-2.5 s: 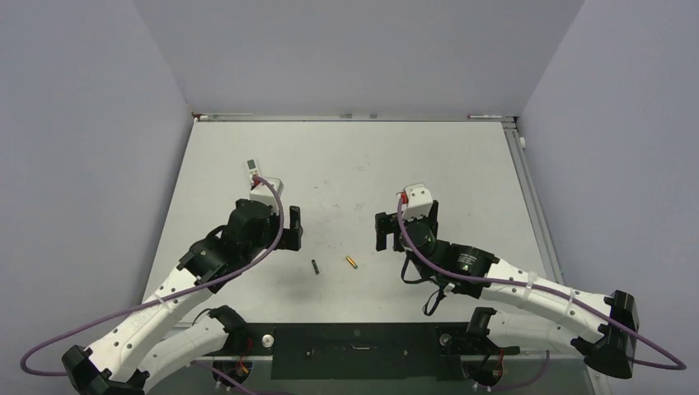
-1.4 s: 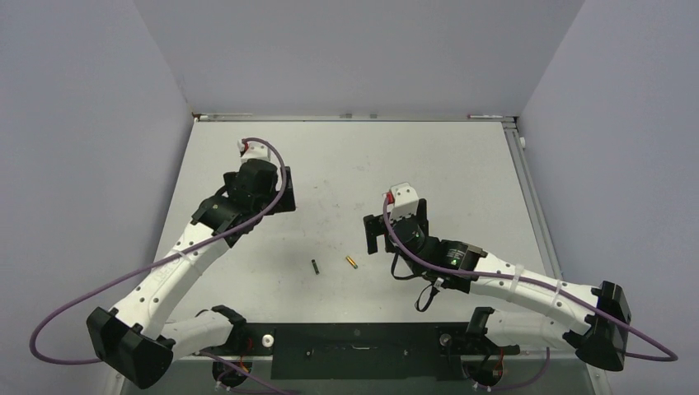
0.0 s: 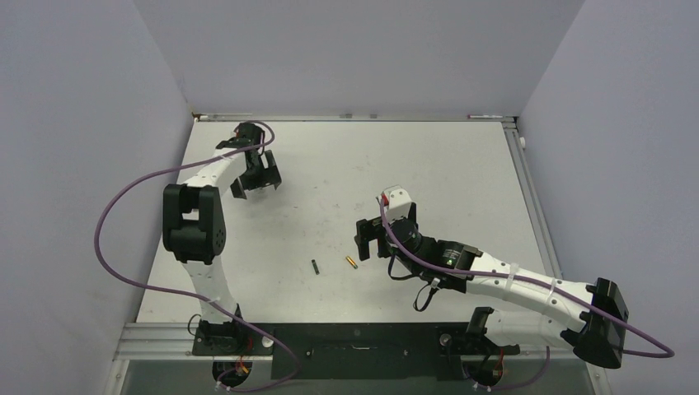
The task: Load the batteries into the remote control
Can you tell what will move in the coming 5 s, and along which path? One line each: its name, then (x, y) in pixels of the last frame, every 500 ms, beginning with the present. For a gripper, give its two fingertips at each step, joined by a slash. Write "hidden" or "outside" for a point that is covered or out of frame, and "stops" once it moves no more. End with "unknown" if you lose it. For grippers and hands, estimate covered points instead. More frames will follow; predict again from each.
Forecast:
white remote control: (256, 179) (256, 179) (256, 179) (256, 179) (256, 179) (256, 181) (260, 190) (272, 194) (293, 195) (308, 201) (315, 209)
robot's left gripper: (246, 197)/(274, 188) (248, 195)/(272, 187) (250, 192)/(269, 185) (249, 188)/(267, 182) (248, 180)/(265, 175) (250, 180)/(260, 176) (259, 193)/(267, 188) (265, 193)/(272, 186) (289, 194)/(296, 187) (306, 202)/(313, 196) (315, 210)/(323, 204)
robot's right gripper: (355, 238)/(389, 225) (355, 242)/(389, 229) (356, 243)/(389, 231) (357, 246)/(390, 234) (356, 247)/(388, 235) (355, 249)/(386, 236) (353, 250)/(383, 238) (347, 249)/(377, 237) (341, 245)/(370, 235) (336, 237)/(364, 228) (320, 234)/(348, 225)

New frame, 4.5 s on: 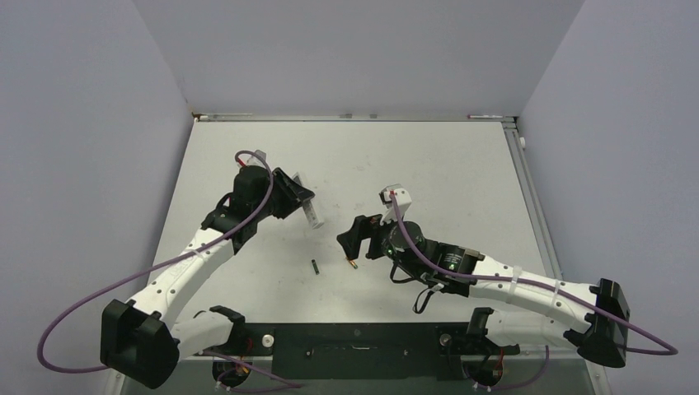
white remote control: (308, 201) (315, 209) (317, 211) (320, 214) (324, 217) (338, 223) (341, 237) (340, 248) (338, 253) stops
white battery cover: hidden hidden hidden hidden hidden (346, 233) (350, 246) (352, 255) stops
robot's left gripper: (304, 200)/(312, 193) (314, 210)/(322, 204) (318, 212)/(325, 206) (320, 214)/(327, 207) (321, 217)/(332, 206) (323, 223)/(340, 211) (319, 228)/(331, 215) (322, 242)/(332, 229) (325, 249)/(332, 237) (327, 252)/(330, 242) (327, 251)/(329, 247)
robot's right gripper: (338, 237)/(367, 228) (322, 234)/(350, 226) (317, 235)/(342, 228) (324, 233)/(331, 231) (327, 235)/(334, 232) (348, 241)/(356, 236) (359, 256)/(365, 249) (361, 256)/(365, 249) (358, 261)/(361, 254) (355, 259)/(357, 253) (353, 259)/(355, 253)

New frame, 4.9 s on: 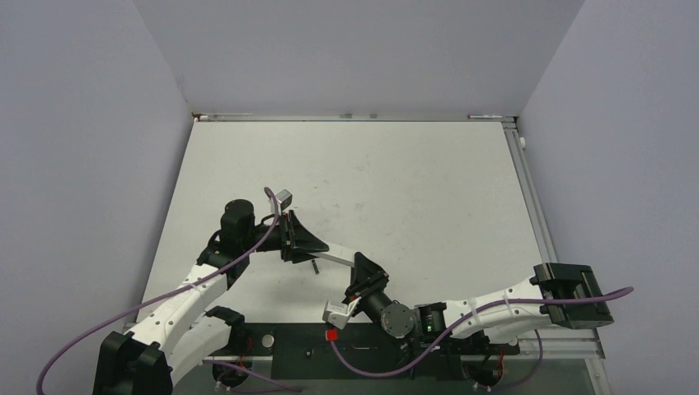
white battery cover: (349, 258) (350, 256) (352, 254) (345, 249) (346, 245) (346, 243) (345, 244) (346, 245) (349, 248) (352, 250) (357, 252)
robot's right gripper: (353, 259)/(355, 253) (352, 266)/(357, 252) (350, 263)/(363, 240) (353, 240)/(375, 220) (361, 230)/(381, 226) (349, 241)/(363, 240) (344, 241)/(352, 240) (345, 245)/(349, 244) (348, 246)/(351, 245) (352, 250)/(355, 249) (355, 251)/(359, 251)

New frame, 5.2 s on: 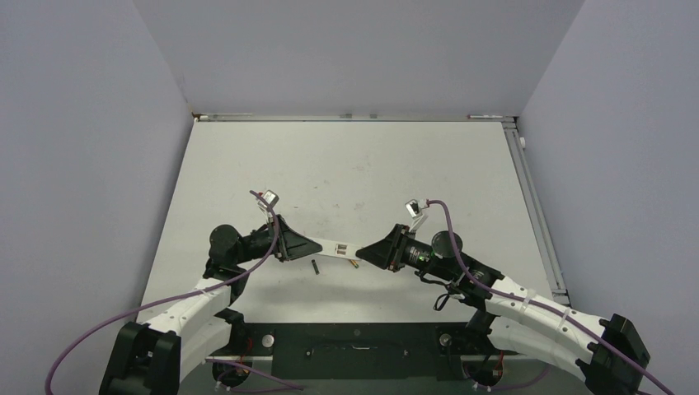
white remote control: (334, 249) (334, 247) (334, 246) (332, 248) (330, 253) (330, 253) (330, 253) (329, 253) (327, 254) (314, 248) (300, 240)
white battery cover: (359, 252) (364, 250) (369, 245) (385, 229) (407, 214) (413, 217) (415, 221) (415, 222) (415, 222) hidden hidden
robot's left gripper: (322, 246)/(321, 245) (321, 245)/(321, 244) (320, 243)/(321, 242) (318, 247)/(319, 246) (316, 251)/(318, 249) (316, 251)/(318, 249) (316, 251)/(318, 249) (316, 251)/(318, 250) (314, 252)/(316, 250) (309, 252)/(311, 249) (290, 237)/(294, 235)
robot's right gripper: (358, 251)/(361, 251) (361, 249)/(362, 249) (366, 243)/(369, 242) (384, 221)/(388, 221) (405, 212)/(408, 213) (413, 212)/(416, 214) (415, 213)/(417, 216) (411, 214)/(420, 223) (419, 216)/(432, 225) (406, 215)/(421, 219) (369, 231)/(383, 231)

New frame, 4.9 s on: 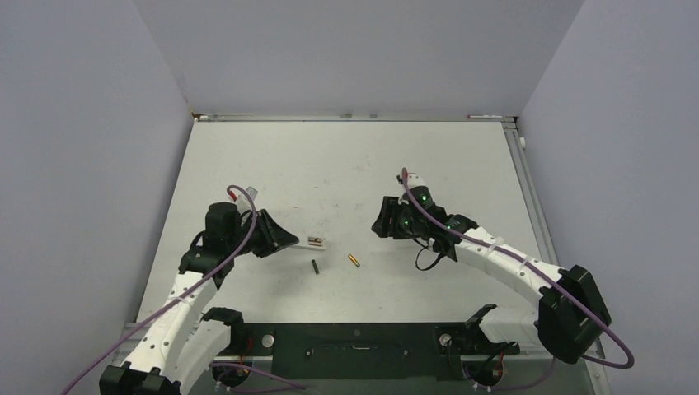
white remote control: (303, 241) (283, 231) (274, 232) (272, 232) (272, 233) (277, 238) (292, 246) (312, 256) (327, 261) (334, 261) (339, 263)
robot's left gripper: (293, 240)/(297, 238) (275, 231)/(280, 229) (268, 231)/(273, 230) (265, 232)/(271, 230) (265, 232)/(270, 230) (270, 234)/(275, 232) (284, 245)/(288, 243) (300, 253)/(303, 250) (318, 259)/(322, 256) (328, 257)/(331, 255) (322, 267)/(336, 258)
robot's right gripper: (373, 228)/(387, 227) (340, 252)/(353, 248) (318, 263)/(331, 258) (309, 265)/(321, 260) (315, 265)/(323, 262) (322, 263)/(326, 261) (340, 261)/(344, 259) (362, 258)/(366, 256) (373, 258)/(377, 256) stops

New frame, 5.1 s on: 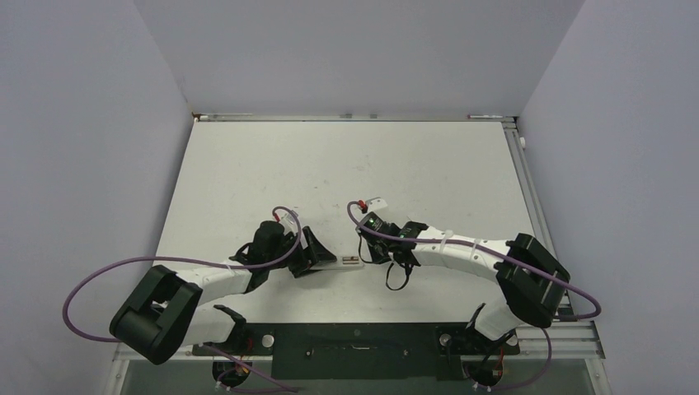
dark green battery: hidden hidden hidden (356, 251) (347, 248) (337, 248) (333, 249) (333, 250) (335, 257) (333, 273) hidden
robot's left gripper: (321, 266)/(335, 257) (307, 266)/(328, 258) (305, 271)/(327, 264) (317, 266)/(333, 259) (335, 264)/(339, 259) (338, 258)/(340, 255) (338, 258)/(339, 257) (338, 260)/(339, 259) (340, 267)/(340, 267) (337, 281)/(337, 281) (334, 295)/(334, 295)
robot's right gripper: (376, 253)/(380, 252) (375, 254)/(379, 253) (368, 256)/(372, 256) (356, 250)/(360, 251) (346, 244)/(348, 246) (336, 246)/(338, 247) (332, 248)/(334, 249) (335, 250)/(341, 253) (343, 242)/(355, 235) (345, 283)/(347, 263) (350, 286)/(344, 269)

